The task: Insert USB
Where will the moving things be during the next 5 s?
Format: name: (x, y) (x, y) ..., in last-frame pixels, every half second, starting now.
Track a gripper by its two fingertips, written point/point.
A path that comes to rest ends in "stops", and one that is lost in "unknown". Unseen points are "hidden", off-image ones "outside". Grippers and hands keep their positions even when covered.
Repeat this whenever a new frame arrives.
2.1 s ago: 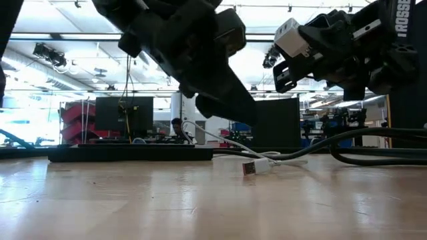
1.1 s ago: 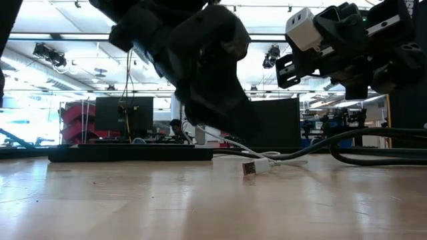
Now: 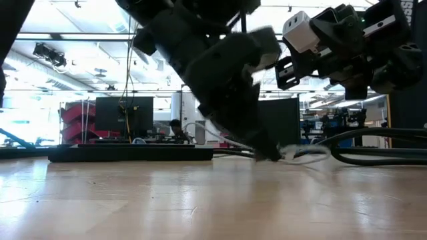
white USB cable: (264, 149) (242, 87) (216, 81) (212, 83) (213, 87) (220, 112) (218, 112) (216, 111) (213, 111) (207, 107) (200, 102)
white USB charger: (302, 32) (316, 9) (254, 26) (228, 17) (230, 61) (236, 80) (236, 79) (236, 78) (236, 77) (244, 73) (252, 70)
robot's left gripper: (278, 155)/(278, 154) (240, 53)/(240, 53) (218, 14)/(218, 14) outside outside (224, 79)/(224, 79) (223, 82)/(223, 82) (222, 69)/(222, 69) (217, 95)/(217, 95) (225, 93)/(225, 91) (211, 48)/(211, 48)
robot's right gripper: (306, 28)/(290, 37) outside/(303, 7) (248, 22)/(243, 29) (222, 13)/(220, 20) (224, 60)/(222, 66) (229, 78)/(227, 85) (231, 87)/(229, 94) (234, 96)/(231, 104) (234, 74)/(230, 83) (223, 61)/(218, 71) (234, 56)/(229, 64)

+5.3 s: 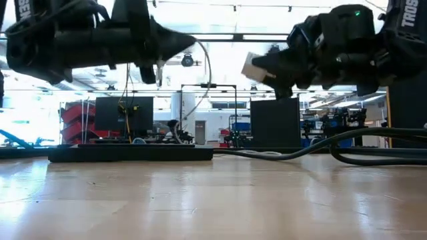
white USB cable: (196, 100) (198, 107) (201, 104) (207, 100) (210, 101) (213, 102) (213, 103) (214, 107) (216, 110) (217, 111) (218, 114)
white USB charger: (257, 68) (276, 131) (287, 153) (292, 155) stops
robot's left gripper: (195, 42)/(195, 42) (200, 54)/(200, 54) (201, 51)/(201, 51) (225, 29)/(225, 29) (239, 29)/(239, 29) (240, 40)/(240, 40) (240, 40)/(240, 40) (241, 51)/(241, 49) (224, 76)/(225, 70) (216, 92)/(215, 87) (221, 104)/(221, 102)
robot's right gripper: (251, 64)/(248, 72) (274, 139)/(271, 144) (262, 113)/(256, 129) (219, 65)/(221, 74) (213, 65)/(216, 73) (193, 67)/(197, 74) (195, 77)/(197, 78) (201, 98)/(201, 98) (208, 102)/(208, 102) (210, 102)/(210, 102) (213, 109)/(213, 109)

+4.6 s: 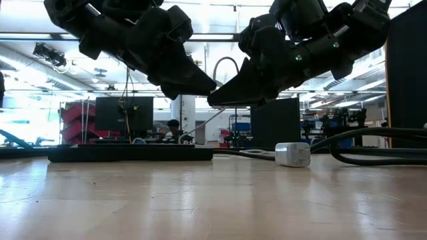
white USB cable: (218, 111) (218, 115) (217, 118) (218, 120) (218, 120) (217, 119) (216, 117) (214, 115) stops
robot's left gripper: (216, 92)/(215, 86) (222, 104)/(222, 102) (223, 103)/(223, 103) (224, 100)/(224, 100) (227, 97)/(228, 94) (227, 98)/(228, 93) (215, 114)/(215, 110) (219, 107)/(219, 102) (221, 122)/(221, 116) (225, 114)/(225, 110) (223, 115)/(223, 115)
robot's right gripper: (210, 102)/(210, 102) (214, 110)/(214, 110) (215, 114)/(215, 115) (217, 117)/(217, 118) (218, 118)/(218, 118) (216, 115)/(216, 115) (215, 115)/(215, 115) (211, 105)/(211, 105) (208, 99)/(208, 99) (209, 100)/(209, 100) (211, 101)/(211, 102)

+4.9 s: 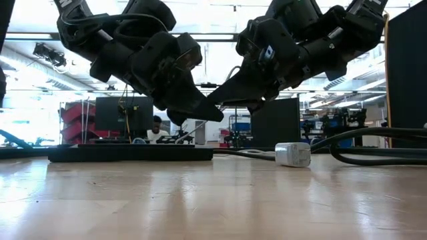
robot's left gripper: (223, 115)/(223, 115) (223, 115)/(223, 113) (215, 106)/(214, 103) (213, 107)/(212, 102) (212, 115)/(209, 103) (219, 108)/(217, 96) (219, 103)/(219, 102) (220, 101)/(220, 101) stops
robot's right gripper: (211, 102)/(211, 102) (212, 103)/(212, 103) (212, 103)/(212, 103) (212, 106)/(212, 106) (209, 101)/(209, 101) (205, 90)/(205, 91) (205, 90)/(205, 91) (205, 88)/(205, 92) (210, 77)/(210, 84) (224, 72)/(223, 78) (226, 64)/(225, 71)

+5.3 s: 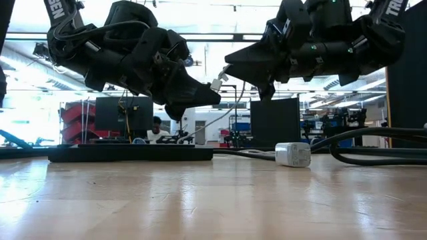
robot's left gripper: (220, 99)/(220, 99) (219, 102)/(219, 102) (219, 102)/(219, 102) (219, 102)/(218, 100) (215, 111)/(214, 105) (215, 114)/(215, 108) (223, 102)/(222, 95) (222, 112)/(221, 106) (223, 108)/(223, 104) (223, 106)/(223, 106) (230, 87)/(230, 87)
robot's right gripper: (225, 61)/(224, 69) (219, 67)/(218, 74) (219, 76)/(219, 77) (219, 77)/(219, 77) (221, 93)/(221, 93) (222, 94)/(222, 94) (221, 93)/(221, 93) (221, 93)/(221, 93) (221, 93)/(221, 93) (221, 93)/(221, 93) (225, 81)/(224, 85)

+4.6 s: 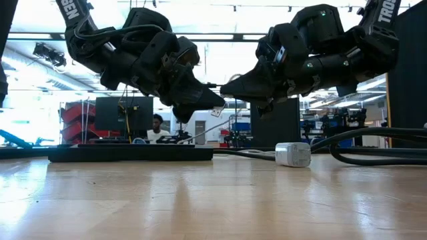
white USB cable: (220, 123) (220, 119) (210, 103) stops
white USB charger: (292, 155) (292, 155) (292, 155) (292, 155) (293, 155) (304, 155) (331, 156) (350, 157) (356, 157) stops
robot's left gripper: (225, 103)/(224, 103) (228, 82)/(228, 82) (202, 57)/(202, 57) (201, 60)/(201, 60) stops
robot's right gripper: (222, 92)/(222, 92) (229, 81)/(227, 87) (259, 128)/(260, 133) (274, 125)/(277, 129) (283, 126)/(288, 132) (287, 157)/(296, 163) (310, 153)/(318, 159) (334, 155)/(343, 162) (339, 124)/(349, 131) (343, 119)/(359, 128) (343, 155)/(370, 161)

